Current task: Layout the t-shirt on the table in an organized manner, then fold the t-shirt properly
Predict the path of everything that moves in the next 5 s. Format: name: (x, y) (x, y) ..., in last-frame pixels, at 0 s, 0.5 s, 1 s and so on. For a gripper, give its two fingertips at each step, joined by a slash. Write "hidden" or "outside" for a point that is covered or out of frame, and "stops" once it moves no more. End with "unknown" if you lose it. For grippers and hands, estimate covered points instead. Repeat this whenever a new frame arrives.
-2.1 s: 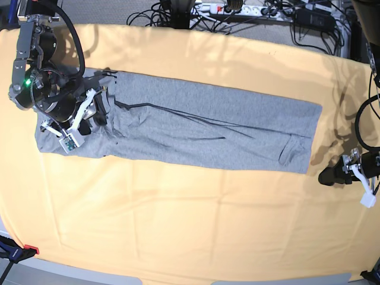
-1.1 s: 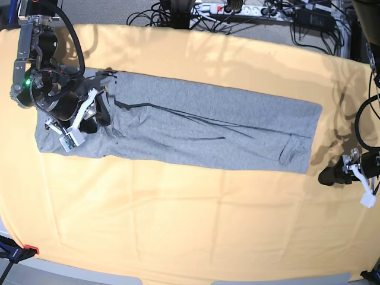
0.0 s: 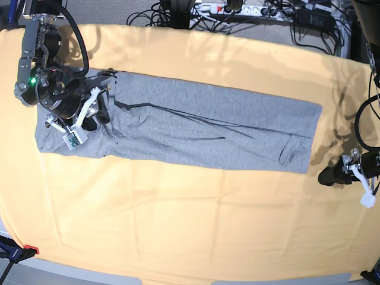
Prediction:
robot's right gripper: (112, 123)/(101, 130) (111, 125)/(110, 125) (117, 116)/(116, 117) (119, 114)/(109, 123) (110, 117)/(109, 118) (118, 111)/(113, 117) (119, 114)/(104, 126) (120, 116)/(107, 126) (115, 121)/(112, 124) (121, 115)/(106, 125) (116, 116)/(109, 120)

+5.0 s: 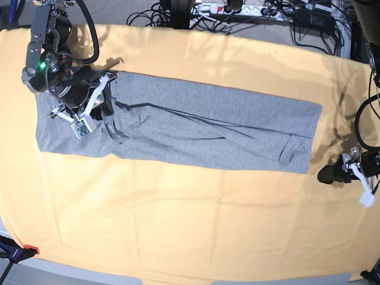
robot's left gripper: (333, 179)/(321, 180) (333, 179)/(321, 180) (333, 179)/(321, 180) (333, 179)/(321, 180) (333, 179)/(321, 180) (343, 186)/(332, 188) (353, 184)/(342, 187) (353, 163)/(346, 166) (335, 146)/(329, 150) (312, 147)/(303, 151) (299, 140)/(292, 143)
robot's right gripper: (116, 116)/(109, 120) (117, 118)/(107, 124) (116, 121)/(114, 122) (120, 111)/(119, 112) (113, 97)/(112, 97) (115, 82)/(114, 83) (127, 101)/(126, 102) (92, 128)/(91, 128) (91, 121)/(90, 122) stops

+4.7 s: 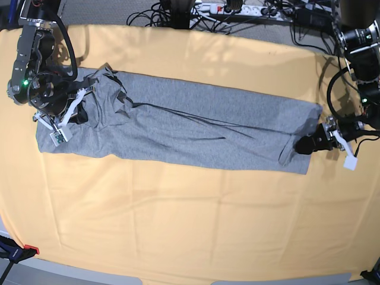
gray t-shirt: (175, 122) (175, 122) (177, 123) (180, 124) (174, 123) (155, 122) (144, 121) stops
robot's left gripper: (304, 143)/(297, 147) (290, 140)/(283, 142) (301, 149)/(300, 149) (309, 154)/(308, 155) (303, 154)/(302, 154) (234, 169)/(233, 168) (194, 145)/(193, 144) (195, 161)/(183, 152) (215, 174)/(215, 173) (221, 160)/(221, 160) (201, 144)/(201, 144)

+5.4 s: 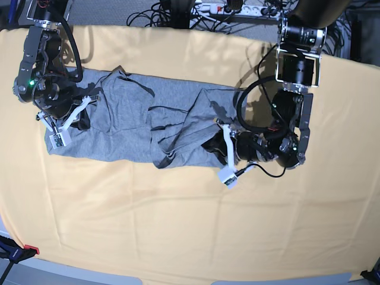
gray t-shirt: (143, 120) (143, 120) (143, 121) (143, 121) (143, 121) (143, 121) (143, 121) (143, 121) (143, 119) (132, 117) (100, 122)
robot's left gripper: (209, 147)/(208, 147) (211, 162)/(211, 162) (207, 149)/(207, 149) (177, 127)/(177, 127) (198, 175)/(198, 175) (222, 145)/(222, 145) (275, 166)/(275, 166) (282, 168)/(282, 168) stops
robot's right gripper: (96, 123)/(95, 123) (95, 123)/(95, 123) (95, 123)/(95, 123) (95, 123)/(95, 123) (95, 124)/(95, 124) (95, 149)/(80, 154) (30, 126)/(13, 121) (59, 118)/(48, 113) (91, 113)/(82, 113) (64, 121)/(61, 122) (47, 144)/(44, 145)

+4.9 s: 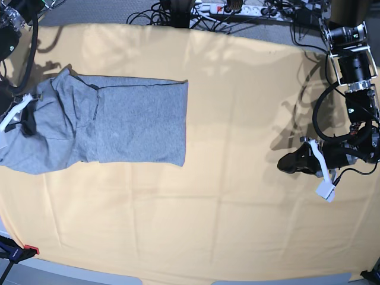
gray t-shirt: (92, 122) (132, 124) (152, 127) (162, 125) (169, 122) (173, 120) (173, 120) (171, 122) (172, 138) (170, 142) (170, 144)
robot's left gripper: (282, 168)/(282, 168) (282, 166)/(281, 166) (281, 164)/(281, 164) (282, 163)/(281, 163) (273, 173)/(272, 173) (213, 117)/(213, 117) (181, 72)/(181, 72) (189, 93)/(189, 93) (205, 143)/(205, 143) (199, 172)/(199, 172) (242, 234)/(242, 233)
robot's right gripper: (35, 136)/(32, 137) (121, 141)/(119, 144) (181, 138)/(178, 141) (198, 135)/(177, 170) (156, 159)/(155, 160) (149, 192)/(148, 192) (140, 180)/(139, 180) (135, 154)/(135, 154) (134, 137)/(134, 137) (132, 117)/(131, 118) (123, 134)/(122, 134)

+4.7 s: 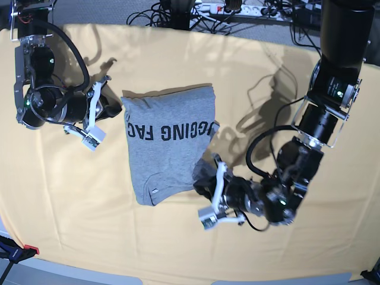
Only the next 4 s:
gray t-shirt: (170, 144) (170, 144) (170, 135) stops
robot's left gripper: (200, 190)/(200, 190) (261, 223)/(261, 223) (262, 198)/(262, 198) (264, 194)/(264, 194) (267, 139)/(266, 138) (282, 44)/(282, 44) outside outside (252, 12)/(252, 12)
robot's right gripper: (123, 114)/(122, 115) (124, 129)/(124, 129) (146, 88)/(145, 88) (99, 136)/(99, 136) (68, 99)/(67, 100) (61, 31)/(61, 31) outside outside outside

